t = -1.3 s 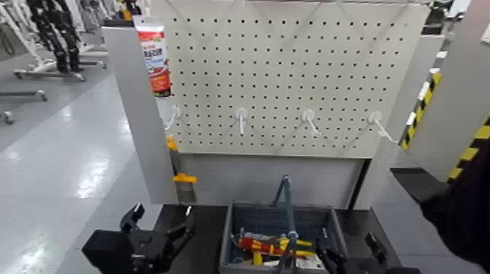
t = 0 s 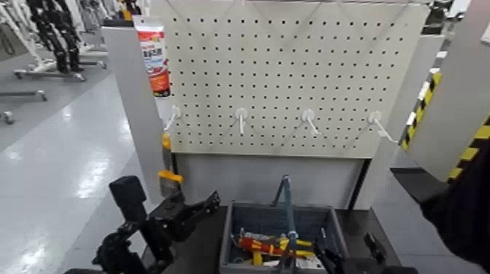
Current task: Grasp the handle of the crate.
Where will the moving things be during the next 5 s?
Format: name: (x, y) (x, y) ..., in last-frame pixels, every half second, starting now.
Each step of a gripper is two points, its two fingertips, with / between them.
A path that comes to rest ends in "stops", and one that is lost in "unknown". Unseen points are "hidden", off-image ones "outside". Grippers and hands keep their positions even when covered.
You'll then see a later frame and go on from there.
grey crate with blue handle: (282, 237) (282, 237) (282, 237) (282, 237) (282, 237) (282, 237) (282, 236) (285, 231) (291, 233) (294, 238) (287, 246)
robot's left gripper: (185, 196)/(218, 195) (213, 197)/(239, 191) (246, 203)/(263, 190) (271, 208)/(281, 190) (280, 214)/(285, 190) (285, 213)/(288, 189) (293, 206)/(295, 195) (296, 202)/(296, 201) (299, 207)/(300, 205) (305, 214)/(305, 213) (300, 225)/(300, 223)
robot's right gripper: (321, 235)/(368, 238) (320, 235)/(367, 237) (319, 235)/(366, 237) (318, 234)/(364, 236) (314, 232)/(360, 234) (311, 231)/(356, 232) (310, 230)/(355, 231) (311, 230)/(356, 231) (315, 231)/(361, 233) (319, 232)/(366, 235) (321, 233)/(368, 237)

